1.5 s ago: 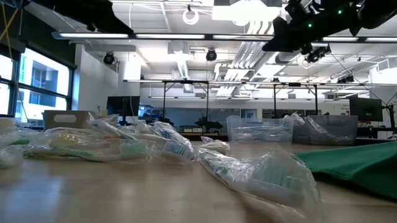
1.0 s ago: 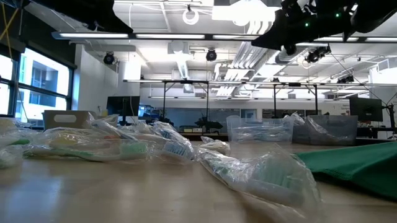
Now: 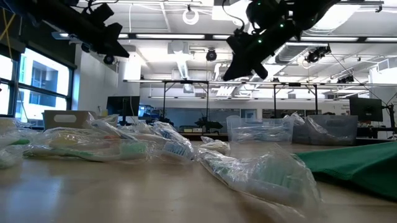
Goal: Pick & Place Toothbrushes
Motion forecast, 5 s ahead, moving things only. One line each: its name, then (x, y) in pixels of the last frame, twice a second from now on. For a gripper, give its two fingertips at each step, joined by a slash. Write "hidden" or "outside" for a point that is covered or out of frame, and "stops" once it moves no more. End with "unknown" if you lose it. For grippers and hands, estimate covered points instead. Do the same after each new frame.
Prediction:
robot's left gripper: (129, 55)/(129, 55) (127, 58)/(127, 58) (128, 56)/(128, 56) (130, 57)/(130, 57) (127, 63)/(127, 63) stops
robot's right gripper: (224, 79)/(224, 79) (220, 91)/(220, 91) (223, 88)/(223, 88) (224, 90)/(224, 90) (214, 80)/(214, 80) (219, 85)/(219, 85) (219, 104)/(220, 105) (212, 128)/(220, 130) (209, 132)/(217, 135) (208, 143)/(215, 145) (211, 144)/(211, 144)

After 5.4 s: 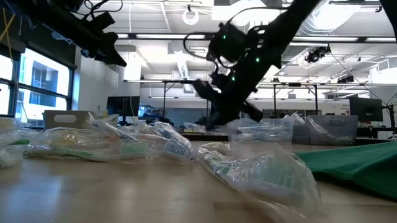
wrapped pale toothbrush: (212, 129) (231, 115) (249, 100) (263, 94) (262, 108) (260, 122) (260, 125) stops
robot's right gripper: (209, 128)/(209, 128) (221, 92)/(221, 92) (246, 87)/(246, 87) (258, 96)/(258, 96) (254, 105)/(254, 105) (255, 123)/(255, 123) (255, 125)/(256, 125) (255, 115)/(258, 113) (246, 91)/(248, 90) (229, 81)/(231, 81) (219, 71)/(221, 71)

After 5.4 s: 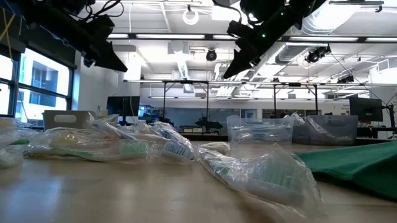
wrapped blue toothbrush: (136, 131) (136, 131) (136, 131) (136, 131) (136, 131) (136, 131) (136, 132) (136, 134) (135, 136) (139, 130) (145, 117)
wrapped green toothbrush: (90, 150) (90, 150) (90, 150) (90, 150) (90, 150) (90, 150) (90, 150) (89, 150) (88, 149) (58, 153) (47, 154)
robot's left gripper: (127, 70)/(127, 70) (128, 77)/(128, 77) (130, 96)/(130, 96) (137, 94)/(137, 94) (143, 95)/(143, 95) (128, 116)/(138, 111) (123, 131)/(135, 128) (122, 145)/(134, 142) (125, 144)/(131, 142) (134, 128)/(136, 127) (138, 118)/(139, 118)
robot's right gripper: (225, 77)/(225, 77) (225, 77)/(225, 77) (227, 78)/(227, 78) (223, 75)/(223, 75) (223, 88)/(223, 88) stops

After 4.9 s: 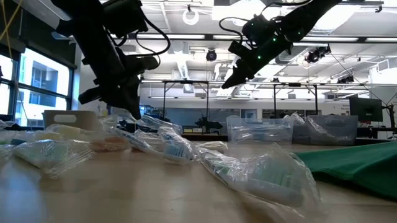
wrapped blue toothbrush: (145, 121) (148, 100) (168, 53) (173, 36) (178, 22) (183, 22) (188, 22) stops
robot's left gripper: (137, 119)/(139, 118) (145, 98)/(145, 97) (161, 56)/(161, 56) (168, 32)/(168, 32) (169, 29)/(169, 29) (172, 27)/(172, 26) (180, 32)/(180, 31) stops
robot's right gripper: (223, 88)/(223, 88) (225, 89)/(225, 89) (222, 87)/(222, 87) (206, 44)/(206, 44) (195, 21)/(196, 23) (196, 10)/(197, 17) (196, 13)/(198, 19) (196, 12)/(196, 15) (196, 10)/(196, 12) (197, 7)/(196, 10) (197, 6)/(195, 10)

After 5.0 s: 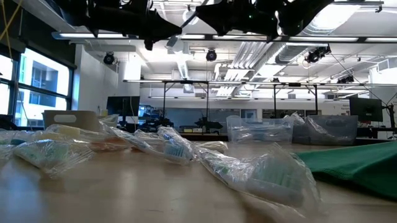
wrapped blue toothbrush: (189, 21) (192, 29) (193, 33) (193, 35) (193, 37) (197, 54) (215, 75) (236, 69) (246, 80) (252, 90) (254, 101)
robot's left gripper: (181, 34)/(181, 33) (185, 43)/(185, 42) (185, 40)/(185, 40) (185, 41)/(185, 40) (183, 46)/(185, 40) (182, 42)/(185, 36) (180, 48)/(183, 43) stops
robot's right gripper: (197, 6)/(195, 10) (195, 7)/(194, 11) (195, 14)/(195, 16) (195, 16)/(195, 16) (195, 17)/(195, 18) (198, 38)/(198, 38) (212, 58)/(212, 58) (233, 51)/(233, 51) (243, 65)/(243, 65) (249, 74)/(249, 74) (253, 82)/(253, 82)

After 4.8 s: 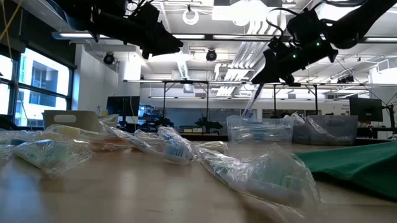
wrapped blue toothbrush: (254, 99) (253, 103) (251, 106) (249, 110) (251, 112) (252, 114) (256, 118) (260, 122) (264, 126) stops
robot's left gripper: (180, 50)/(183, 45) (180, 50)/(183, 45) (180, 50)/(183, 45) (179, 50)/(183, 45) (179, 51)/(182, 46) (179, 51)/(182, 46) (177, 53)/(181, 48) (175, 57)/(179, 53) (175, 57)/(179, 54) (171, 71)/(175, 65) (162, 86)/(166, 77)
robot's right gripper: (252, 82)/(252, 82) (252, 79)/(252, 79) (251, 79)/(251, 79) (245, 97)/(245, 97) (247, 99)/(247, 99) (248, 100)/(249, 101) (250, 98)/(255, 99) (251, 92)/(260, 91) (240, 81)/(244, 82) (231, 69)/(232, 71) (225, 65)/(226, 67)

